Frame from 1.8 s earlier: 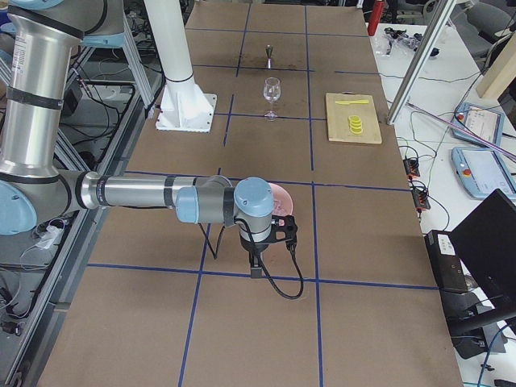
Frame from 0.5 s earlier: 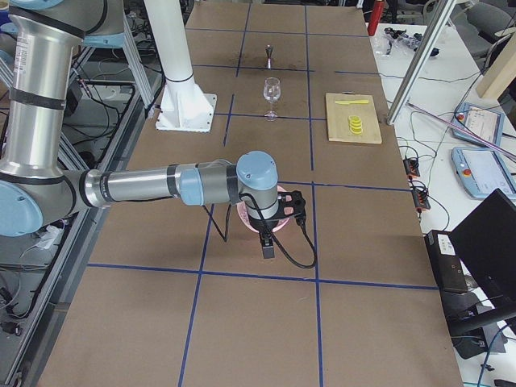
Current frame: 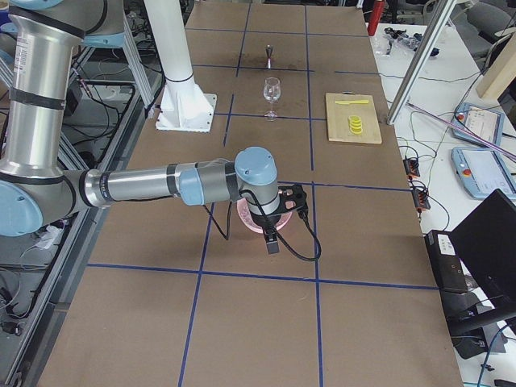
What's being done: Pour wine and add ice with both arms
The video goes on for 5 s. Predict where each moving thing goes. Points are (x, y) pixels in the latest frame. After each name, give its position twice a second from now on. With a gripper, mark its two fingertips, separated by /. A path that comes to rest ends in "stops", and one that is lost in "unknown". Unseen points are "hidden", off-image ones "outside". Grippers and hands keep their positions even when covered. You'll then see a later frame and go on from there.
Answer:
robot's left gripper: outside outside (305, 2)/(298, 8) (295, 15)/(290, 21) (286, 27)/(282, 34) (277, 33)/(273, 41) (272, 40)/(268, 49) (270, 46)/(266, 55) (269, 53)/(266, 61) (269, 56)/(266, 63) (270, 57)/(266, 65)

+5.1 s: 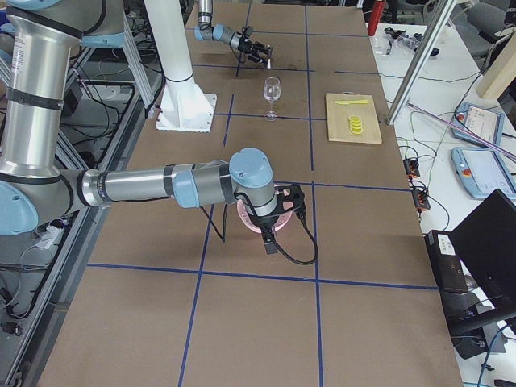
robot's left gripper: (270, 57)/(266, 65) (271, 56)/(268, 64) (273, 56)/(270, 63) (273, 58)/(271, 64) (273, 59)/(271, 64) (273, 58)/(271, 63) (273, 60)/(272, 62) (273, 58)/(272, 60) (273, 55)/(271, 57) stops

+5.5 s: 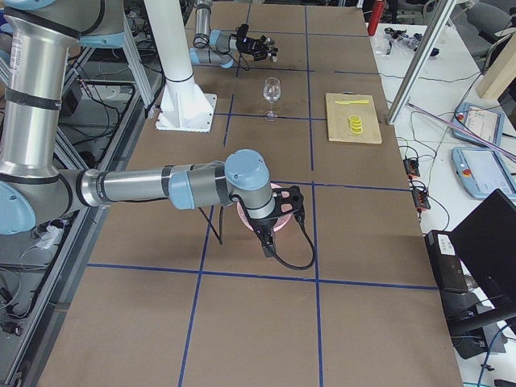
steel jigger: (272, 50) (272, 53) (271, 56) (271, 59) (271, 61) (275, 61) (280, 60) (280, 61) (276, 65) stops
robot's left gripper: (277, 53)/(276, 56) (278, 56)/(277, 60) (278, 61)/(276, 65) (277, 66)/(276, 70) (279, 67)/(277, 71) (284, 64)/(282, 68) (290, 62)/(289, 66) (289, 66)/(288, 70) (284, 70)/(282, 74) stops
robot's right gripper: (269, 224)/(273, 252) (269, 224)/(273, 253) (269, 225)/(273, 253) (267, 226)/(271, 255) (265, 227)/(269, 256) (265, 228)/(268, 256) (265, 228)/(268, 256) (265, 228)/(268, 257) (264, 229)/(266, 258) stops

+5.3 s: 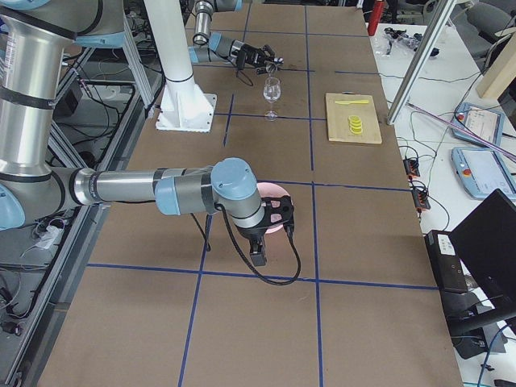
steel jigger: (273, 65) (274, 63) (274, 60) (275, 56) (275, 52) (274, 49) (273, 44) (271, 37) (269, 31) (267, 35) (266, 42)
robot's left gripper: (282, 67)/(280, 71) (282, 64)/(281, 67) (282, 62)/(281, 66) (282, 59)/(281, 63) (283, 52)/(282, 57) (283, 53)/(281, 57) (281, 46)/(280, 50) (279, 37)/(278, 41) (277, 33)/(275, 37) (274, 41)/(272, 44) (271, 48)/(268, 50)

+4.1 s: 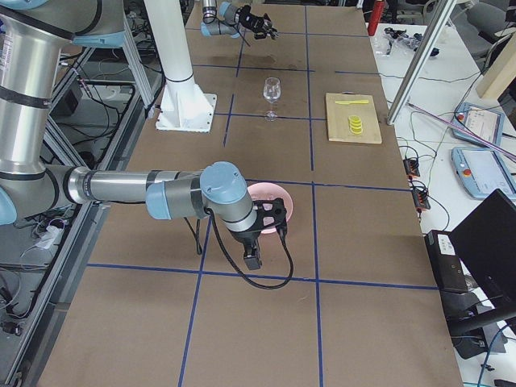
steel jigger: (268, 30) (267, 37) (266, 42) (268, 45) (271, 47) (274, 49) (275, 52) stops
robot's left gripper: (276, 34)/(274, 38) (272, 44)/(270, 46) (271, 50)/(269, 51) (272, 53)/(270, 54) (275, 53)/(274, 55) (279, 54)/(277, 56) (280, 58)/(279, 60) stops

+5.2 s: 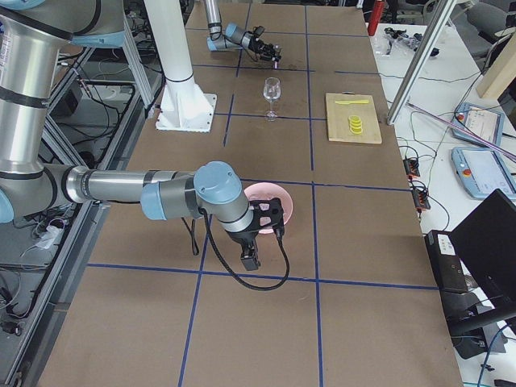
robot's left gripper: (280, 61)/(278, 63) (280, 60)/(278, 64) (281, 57)/(275, 64) (281, 54)/(274, 62) (282, 51)/(276, 59) (286, 46)/(280, 54) (292, 41)/(285, 49) (306, 31)/(298, 41) (321, 14)/(313, 26) outside/(318, 5) outside/(303, 1)

